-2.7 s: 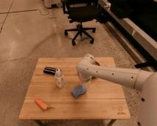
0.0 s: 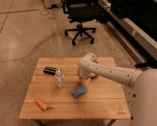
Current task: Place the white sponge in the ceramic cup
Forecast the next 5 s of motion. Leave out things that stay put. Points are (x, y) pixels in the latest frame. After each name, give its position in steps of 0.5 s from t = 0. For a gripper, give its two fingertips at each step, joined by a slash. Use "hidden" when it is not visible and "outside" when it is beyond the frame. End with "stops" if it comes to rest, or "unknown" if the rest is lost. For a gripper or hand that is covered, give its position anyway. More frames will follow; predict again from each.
blue sponge: (79, 91) (79, 91) (79, 91) (79, 91) (79, 91) (79, 90) (79, 87) (79, 84) (80, 81) (80, 78) (80, 75)
robot gripper: (86, 86)/(81, 81) (86, 85)/(81, 81) (87, 87)/(81, 82) (87, 91)/(81, 84) (83, 94)/(78, 87) (82, 95)/(77, 87) (82, 92)/(77, 84) (82, 89)/(78, 81) (82, 86)/(78, 79) (82, 82)/(78, 76) (83, 79)/(79, 73)

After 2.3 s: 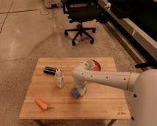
blue sponge: (79, 91) (79, 88) (79, 85) (80, 82) (80, 80) (80, 77) (80, 74) (80, 71) (80, 68) (81, 65) (81, 62)
robot gripper: (81, 96)/(77, 88) (82, 93)/(77, 85) (82, 90)/(77, 82) (82, 87)/(78, 80) (82, 84)/(78, 77) (82, 81)/(78, 74) (83, 78)/(79, 71) (83, 75)/(79, 69) (83, 72)/(79, 66) (83, 68)/(80, 63) (83, 65)/(80, 60)

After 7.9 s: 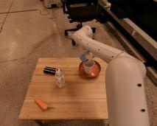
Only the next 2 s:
blue sponge: (87, 56) (89, 58) (91, 59) stops
robot gripper: (89, 60)/(86, 54) (91, 61)/(88, 56) (93, 62)/(89, 57) stops

